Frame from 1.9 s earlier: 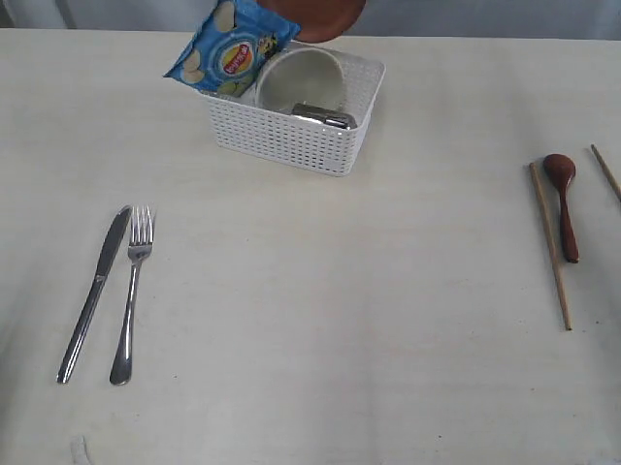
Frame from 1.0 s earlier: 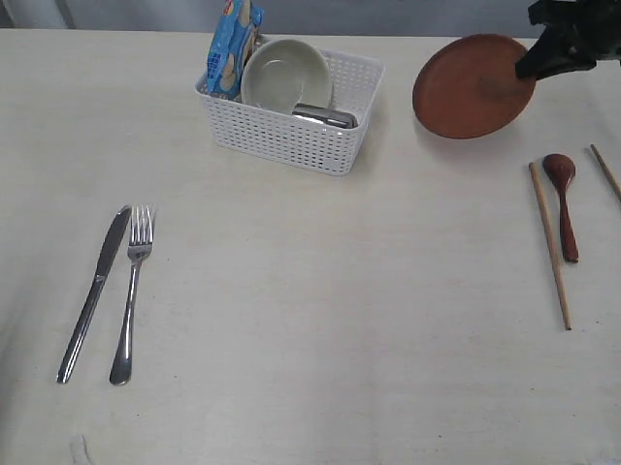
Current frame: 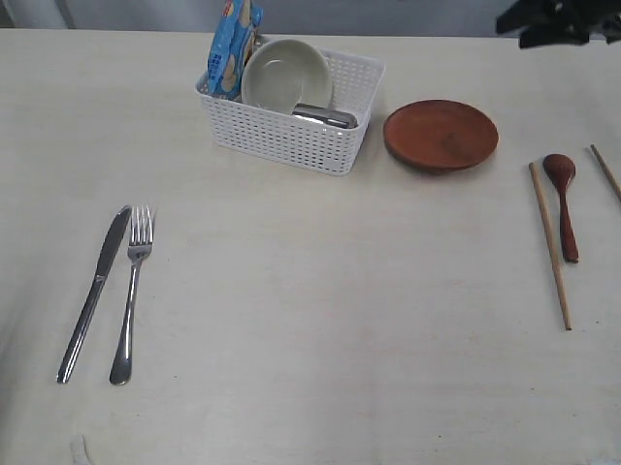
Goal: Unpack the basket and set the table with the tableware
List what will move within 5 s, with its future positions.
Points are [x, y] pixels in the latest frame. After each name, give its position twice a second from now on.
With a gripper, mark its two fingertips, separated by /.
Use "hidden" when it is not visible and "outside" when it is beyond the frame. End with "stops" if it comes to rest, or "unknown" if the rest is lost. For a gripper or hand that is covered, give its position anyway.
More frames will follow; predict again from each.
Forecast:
blue bag of chips: [232, 51] [232, 51] [233, 50] [235, 34] [235, 15] [301, 17] [462, 49] [464, 87] [452, 108] [440, 123] [436, 129]
white bowl: [286, 82] [286, 82] [286, 82] [278, 82] [269, 82] [263, 81] stops
right gripper: [497, 28]/[520, 44] outside [213, 1]/[264, 2] outside outside outside [487, 29]/[497, 26] [446, 73]/[456, 69] [444, 76]/[465, 63] [445, 67]/[478, 44] [376, 42]/[402, 31]

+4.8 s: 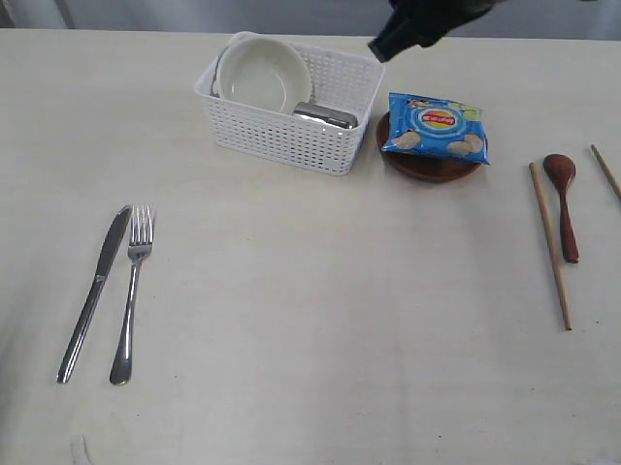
white bowl: [263, 81] [263, 81] [263, 81] [263, 81] [262, 79] [255, 50] [254, 119] [254, 272] [250, 291] [255, 308] [256, 312]
right gripper: [425, 46]/[462, 21] [321, 45]/[337, 45] [298, 72]/[321, 63] [298, 83]/[332, 78] [289, 86]/[318, 82] [294, 49]/[304, 45] [298, 110]/[310, 104] [301, 259]/[316, 248] [286, 262]/[316, 250] [276, 260]/[325, 244] outside

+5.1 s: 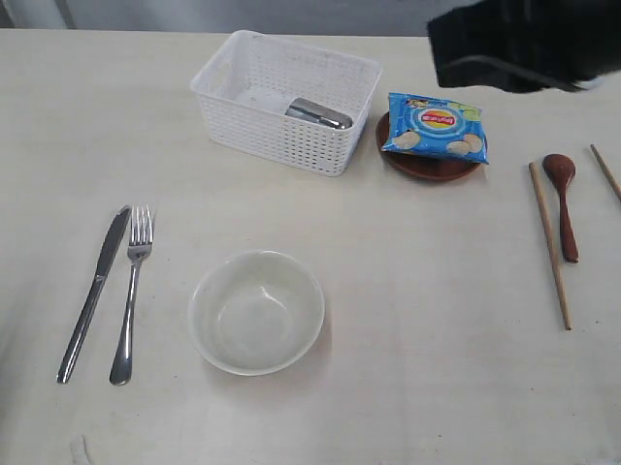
left gripper: outside outside outside outside outside outside outside outside outside [236, 14]/[242, 5] [256, 56]/[277, 44]

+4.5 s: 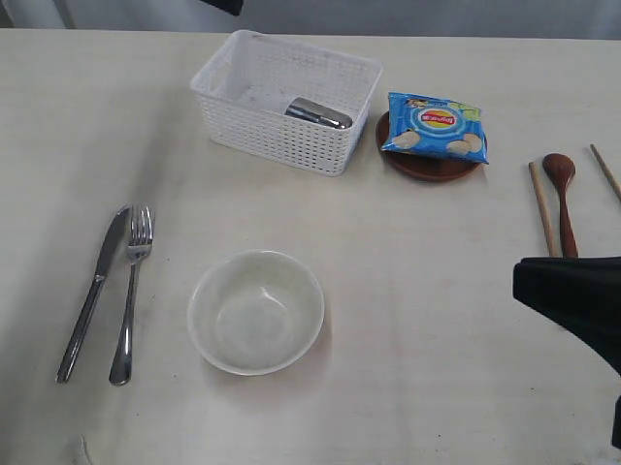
steel cup: [317, 122] [317, 122] [317, 122] [319, 117] [322, 113] [321, 109] [319, 102] [255, 20] [143, 54] [119, 114] [131, 149]
left gripper: [236, 14]/[242, 5] [256, 56]/[277, 44] [276, 99]/[311, 83] [300, 101]/[334, 92] [318, 82]/[338, 75] [326, 79]/[335, 75] [327, 87]/[337, 91] outside [136, 70]/[145, 79] [139, 111]/[148, 122] [147, 145]/[157, 156]

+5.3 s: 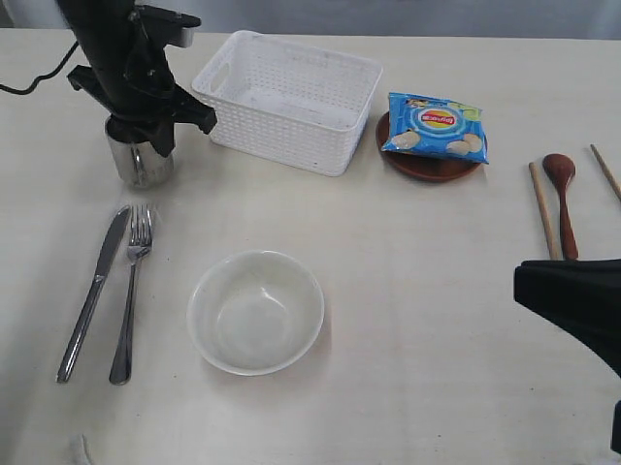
dark red wooden spoon: [564, 205] [564, 205] [564, 205] [564, 205] [564, 205] [564, 205] [564, 205] [564, 205] [563, 204] [502, 142] [361, 209]
right gripper: outside outside outside outside outside [615, 167]/[619, 169] [580, 183]/[599, 186] [554, 191]/[582, 197] [552, 194]/[569, 198] [487, 133]/[501, 133] [339, 209]/[357, 203]
left gripper: [156, 145]/[166, 156] [159, 145]/[170, 156] [125, 82]/[160, 95] [116, 13]/[134, 17] outside outside outside outside outside outside outside

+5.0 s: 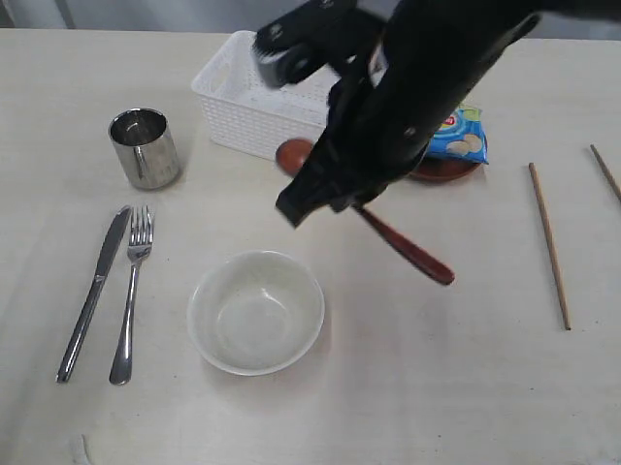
dark red wooden spoon: [361, 209] [325, 335] [317, 337] [308, 331] [301, 325] stops
wooden chopstick: [550, 246] [550, 246] [550, 246] [550, 246] [550, 246] [550, 246] [550, 246] [549, 248] [488, 202] [353, 235] [283, 306]
right gripper: [339, 209]/[357, 203] [299, 340]/[310, 326] [288, 340]/[301, 324] [291, 262]/[315, 251] [426, 142]/[472, 135] [538, 182]/[587, 175] [535, 233]/[565, 233] [539, 231]/[552, 232] [477, 182]/[488, 182] [332, 212]/[345, 208] [259, 279]/[273, 276]

